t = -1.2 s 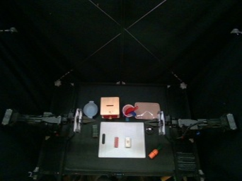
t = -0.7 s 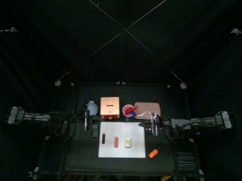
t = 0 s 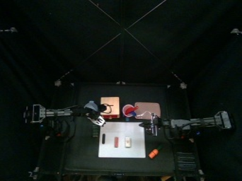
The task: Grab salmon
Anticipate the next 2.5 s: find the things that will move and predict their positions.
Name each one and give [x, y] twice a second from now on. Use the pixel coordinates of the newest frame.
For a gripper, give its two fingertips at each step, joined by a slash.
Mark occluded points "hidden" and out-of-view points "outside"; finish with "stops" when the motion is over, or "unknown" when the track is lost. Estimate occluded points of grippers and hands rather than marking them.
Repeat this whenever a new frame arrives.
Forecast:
left gripper: [105, 124]/[98, 118] [107, 131]/[98, 130] [112, 136]/[104, 134] [117, 140]/[109, 139] [119, 142]/[113, 141] [118, 142]/[114, 142]

